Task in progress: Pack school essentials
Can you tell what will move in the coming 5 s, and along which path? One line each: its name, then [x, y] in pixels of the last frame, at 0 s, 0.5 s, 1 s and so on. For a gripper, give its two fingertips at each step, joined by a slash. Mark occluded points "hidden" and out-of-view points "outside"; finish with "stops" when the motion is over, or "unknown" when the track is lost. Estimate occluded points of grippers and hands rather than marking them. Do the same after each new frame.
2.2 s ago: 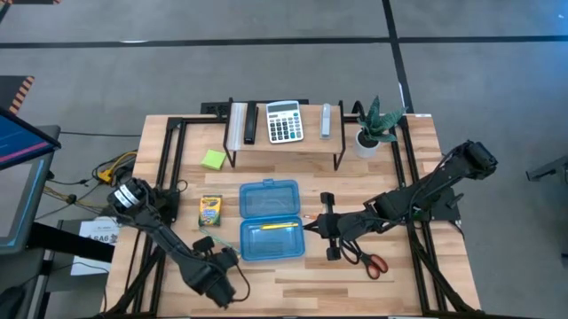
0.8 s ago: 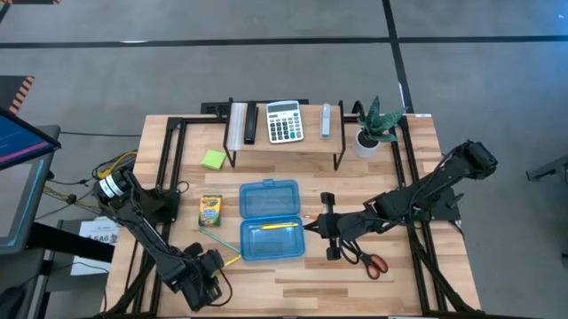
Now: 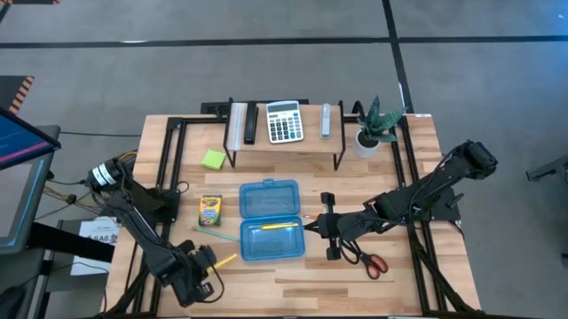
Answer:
yellow pen: [220, 263] [251, 245] [267, 239] stops
robot's left gripper: [206, 273]/[207, 274] [238, 251]/[238, 251] [253, 242]/[253, 242] [252, 233]/[253, 245] [217, 247]/[220, 259] [206, 253]/[209, 264] [206, 254]/[209, 263] [206, 259]/[206, 260] [206, 258]/[206, 258] [206, 260]/[207, 265] [217, 249]/[215, 258]

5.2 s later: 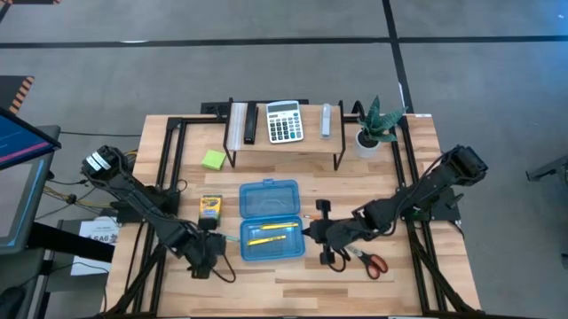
small blue eraser: hidden hidden [209, 259] [215, 260] [223, 261] [224, 262] hidden hidden hidden hidden [257, 253]
robot's left gripper: [217, 250]/[216, 258] [202, 260]/[201, 266] [206, 258]/[204, 264] [213, 259]/[212, 265] [223, 261]/[222, 269] [227, 256]/[228, 270] [225, 254]/[226, 259] [224, 255]/[224, 257] [236, 246]/[236, 247] [264, 237]/[264, 241] [264, 232]/[264, 245]

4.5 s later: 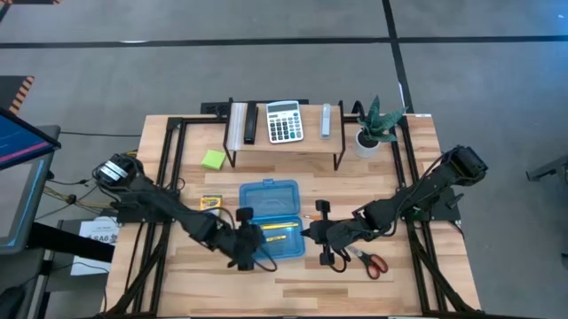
orange pencil: [329, 221] [329, 221] [329, 221] [329, 221] [329, 221] hidden [333, 220] [344, 215] [348, 226] hidden hidden
robot's left gripper: [264, 237]/[264, 241] [264, 232]/[264, 245] [264, 233]/[264, 240] [253, 219]/[253, 223] [252, 218]/[251, 222] [252, 220]/[252, 224] stops
robot's right gripper: [301, 235]/[301, 234] [302, 234]/[302, 234] [326, 232]/[326, 229] [313, 219]/[313, 215] [309, 224]/[309, 216] [312, 219]/[313, 213] [316, 215]/[316, 214] [321, 210]/[321, 210] [324, 221]/[324, 219] [326, 243]/[325, 233] [327, 238]/[326, 233]

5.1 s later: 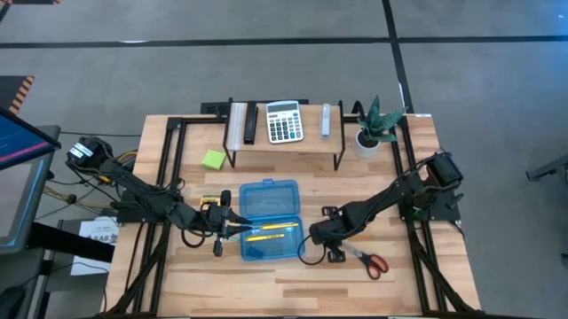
orange pencil: hidden [346, 237] [345, 231] hidden [341, 221] [341, 221] [340, 213] [340, 206] [339, 200] [339, 202] [332, 205]
robot's right gripper: [327, 237]/[326, 234] [326, 233]/[326, 233] [322, 231]/[322, 230] [332, 225]/[332, 224] [357, 213]/[357, 211] [366, 214]/[366, 207] [364, 214]/[365, 206] [362, 211]/[363, 203] [360, 208]/[361, 203] [362, 208]/[362, 208] [356, 208]/[356, 208]

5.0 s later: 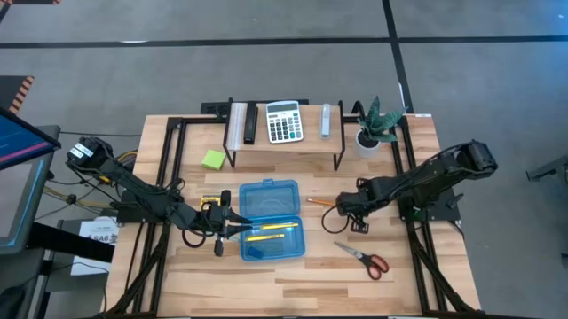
orange pencil: [332, 205] [327, 215] [327, 217] [329, 215] [330, 214] [341, 209] hidden hidden hidden [340, 233] [340, 233]
robot's left gripper: [253, 224]/[252, 227] [253, 224]/[252, 227] [253, 225]/[252, 228] [253, 225]/[252, 228] [253, 225]/[252, 228] [253, 225]/[252, 228] [253, 225]/[252, 228] [261, 232]/[261, 235] [303, 244]/[302, 249] [323, 232]/[322, 242] [317, 224]/[316, 233]
robot's right gripper: [356, 208]/[356, 208] [353, 206]/[353, 206] [322, 209]/[323, 204] [309, 203]/[312, 195] [312, 203]/[314, 197] [318, 202]/[318, 202] [319, 200]/[319, 200] [337, 217]/[337, 216] [357, 240]/[358, 234] stops

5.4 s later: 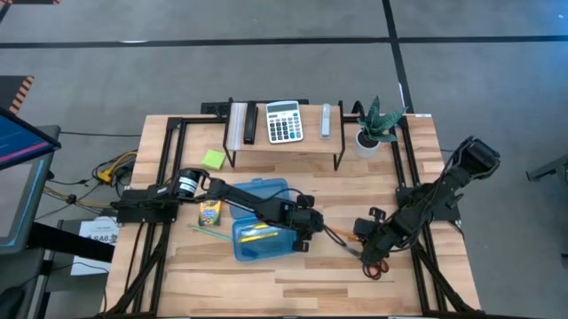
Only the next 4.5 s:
orange pencil: [340, 233] [339, 233] [338, 232] [337, 233] [337, 234] [336, 229] hidden [304, 227] [272, 235] [269, 242]
robot's left gripper: [315, 221]/[314, 231] [320, 221]/[318, 231] [318, 224]/[316, 233] [315, 226]/[314, 231] [314, 229]/[314, 229] [315, 225]/[315, 225] [305, 230]/[305, 230] [289, 228]/[289, 228] [246, 236]/[246, 236] [237, 236]/[238, 239]
robot's right gripper: [362, 244]/[363, 238] [364, 244]/[365, 238] [363, 245]/[364, 239] [363, 245]/[364, 239] [365, 243]/[366, 237] [367, 240]/[368, 234] [365, 238]/[366, 231] [363, 237]/[364, 231] [361, 236]/[363, 230] [352, 233]/[354, 227]

